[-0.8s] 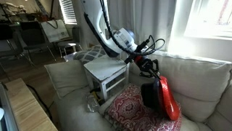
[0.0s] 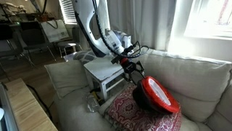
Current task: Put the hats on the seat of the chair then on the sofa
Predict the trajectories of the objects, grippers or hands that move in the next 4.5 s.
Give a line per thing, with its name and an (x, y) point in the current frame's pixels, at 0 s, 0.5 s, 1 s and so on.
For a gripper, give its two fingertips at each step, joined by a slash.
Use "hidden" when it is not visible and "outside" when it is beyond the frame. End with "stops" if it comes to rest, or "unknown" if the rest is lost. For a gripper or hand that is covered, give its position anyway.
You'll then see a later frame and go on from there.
red sequin hat: (158, 95) (157, 95) (155, 95) (151, 96) (147, 97) (144, 99) (141, 100) (139, 100) stops
black hat: (150, 98) (150, 98) (149, 98) (146, 100) (144, 102) (142, 103) (140, 104) stops
gripper: (145, 78)/(137, 84) (143, 78)/(131, 85) (139, 81)/(127, 86) (133, 83)/(119, 87) (127, 86)/(113, 88) (126, 84)/(112, 84) (138, 75)/(123, 77) (151, 58)/(132, 58) (155, 35)/(134, 35) (156, 21)/(135, 23)

